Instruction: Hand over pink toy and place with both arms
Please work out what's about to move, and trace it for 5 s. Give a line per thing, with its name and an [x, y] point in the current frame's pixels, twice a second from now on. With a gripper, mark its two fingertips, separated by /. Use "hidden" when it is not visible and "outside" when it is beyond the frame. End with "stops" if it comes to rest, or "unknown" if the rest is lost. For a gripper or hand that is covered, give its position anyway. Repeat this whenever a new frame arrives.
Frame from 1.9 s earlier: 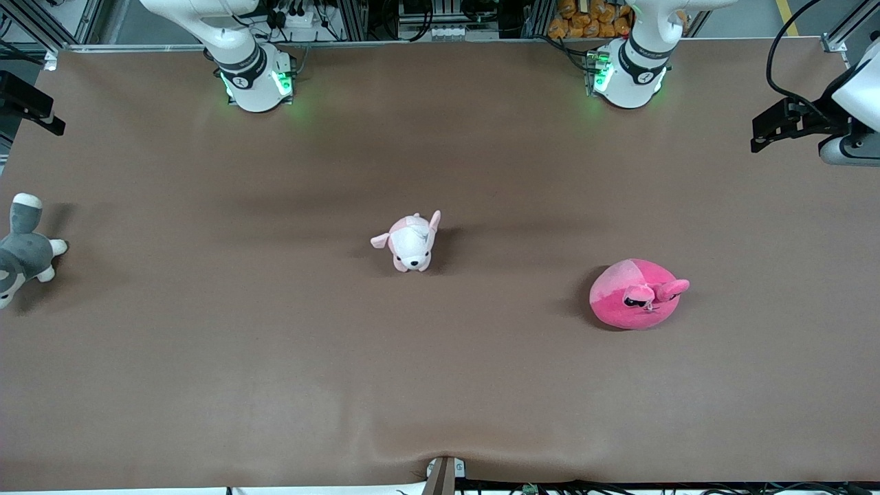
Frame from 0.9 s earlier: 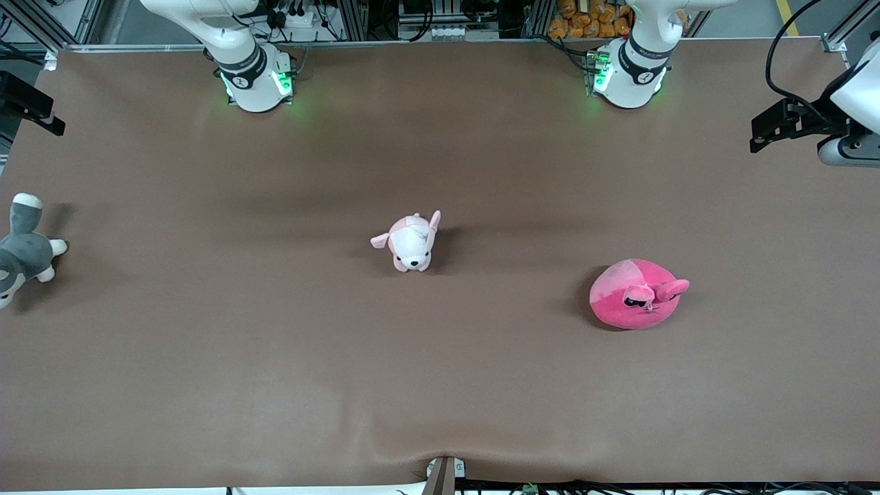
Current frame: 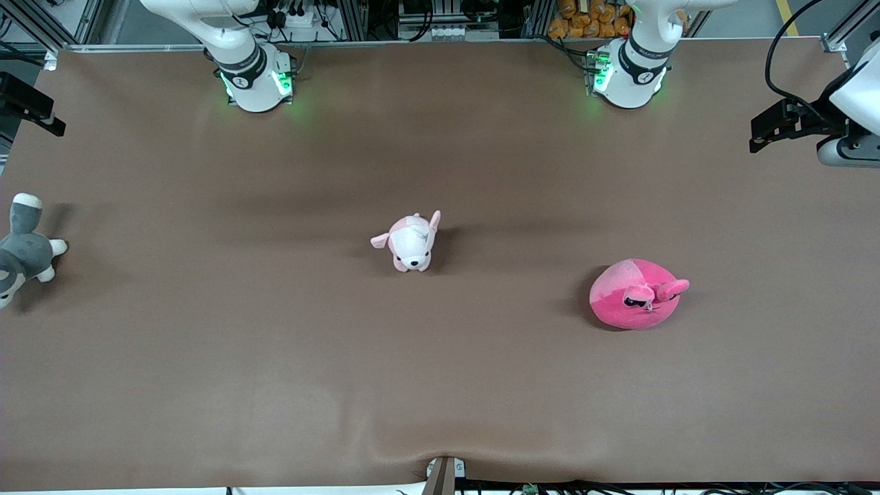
round bright pink plush toy: [637, 294] [637, 294] [637, 294] [637, 294] [637, 294] [637, 294] [637, 294] [636, 295] [651, 307] [651, 315] [613, 304]
robot's left gripper: [756, 152]/[819, 154] [743, 166]/[802, 160] [722, 193]/[768, 169] [713, 246]/[737, 205] [710, 282]/[708, 236] [697, 293]/[680, 251] [690, 308]/[668, 270] [673, 304]/[660, 281] [676, 299]/[672, 293] [707, 305]/[701, 298] [650, 294]/[644, 287]
robot's right gripper: [0, 132]/[62, 131] [0, 133]/[62, 131] [4, 136]/[64, 135] [6, 139]/[66, 137] [7, 140]/[67, 139] [7, 141]/[67, 139] [8, 141]/[68, 139] [10, 142]/[70, 140] [12, 142]/[71, 140] [14, 143]/[74, 141] [43, 187]/[96, 188]

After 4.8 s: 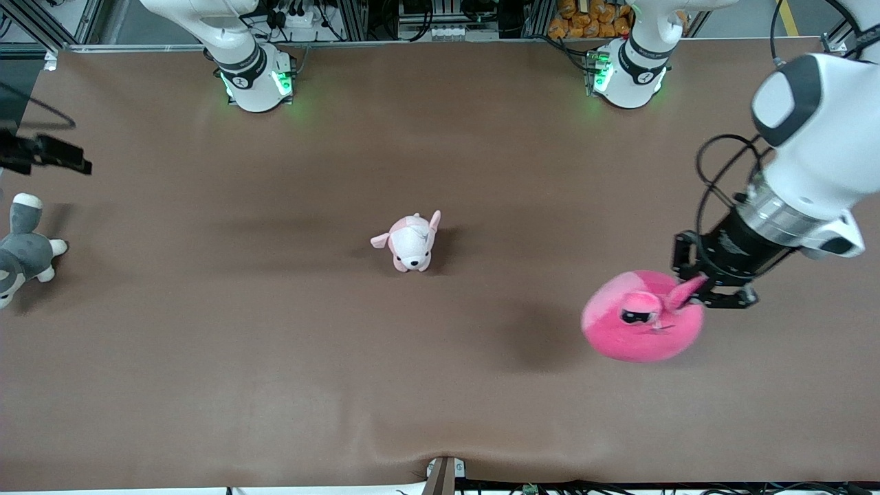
round bright pink plush toy: [642, 316] [554, 279] [500, 265] [448, 253] [398, 241] [404, 245] [385, 249] [310, 266] [225, 274] [190, 269] [193, 269]
robot's left gripper: [680, 302]/[674, 294] [574, 259]/[569, 252] [444, 203]/[442, 198] [413, 216]/[411, 211] [397, 216]/[396, 211] [399, 219]/[398, 214] [402, 223]/[400, 215] [416, 233]/[405, 202] [513, 265]/[497, 226] [610, 288]/[597, 240] [664, 245]/[668, 202]
robot's right gripper: [32, 169]/[88, 169] [54, 191]/[104, 195] [164, 179]/[199, 200] [268, 169]/[294, 205] [329, 192]/[348, 233] [362, 211]/[369, 228] [363, 223]/[365, 227] [309, 245]/[310, 249] [169, 245]/[169, 249] [150, 256]/[151, 259] [150, 252]/[154, 262]

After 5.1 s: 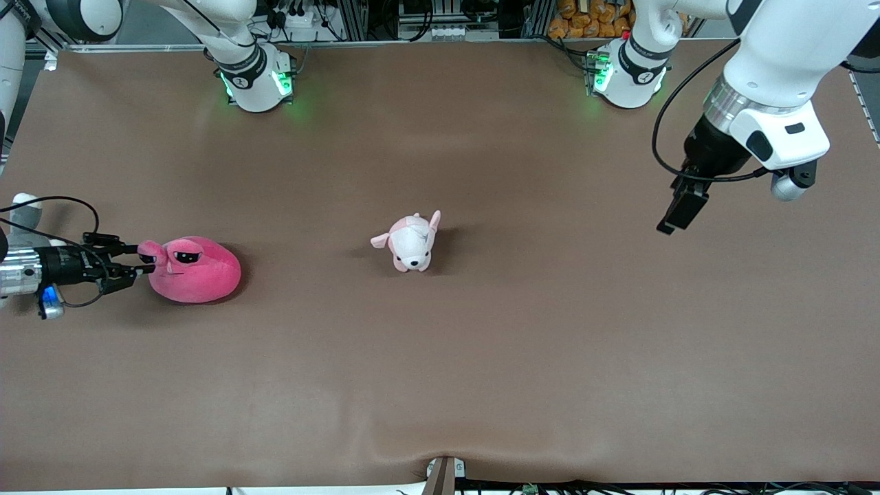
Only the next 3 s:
robot's left gripper: [667, 231]/[678, 190] [714, 208]/[747, 177] [721, 174]/[773, 163] [779, 157]/[835, 154] [779, 157]/[837, 156] [762, 170]/[822, 171] [753, 158]/[815, 161]
robot's right gripper: [145, 250]/[152, 267] [92, 249]/[122, 278] [22, 212]/[67, 219] outside/[41, 153] [5, 128]/[60, 129] [0, 136]/[59, 134] [5, 141]/[63, 137]

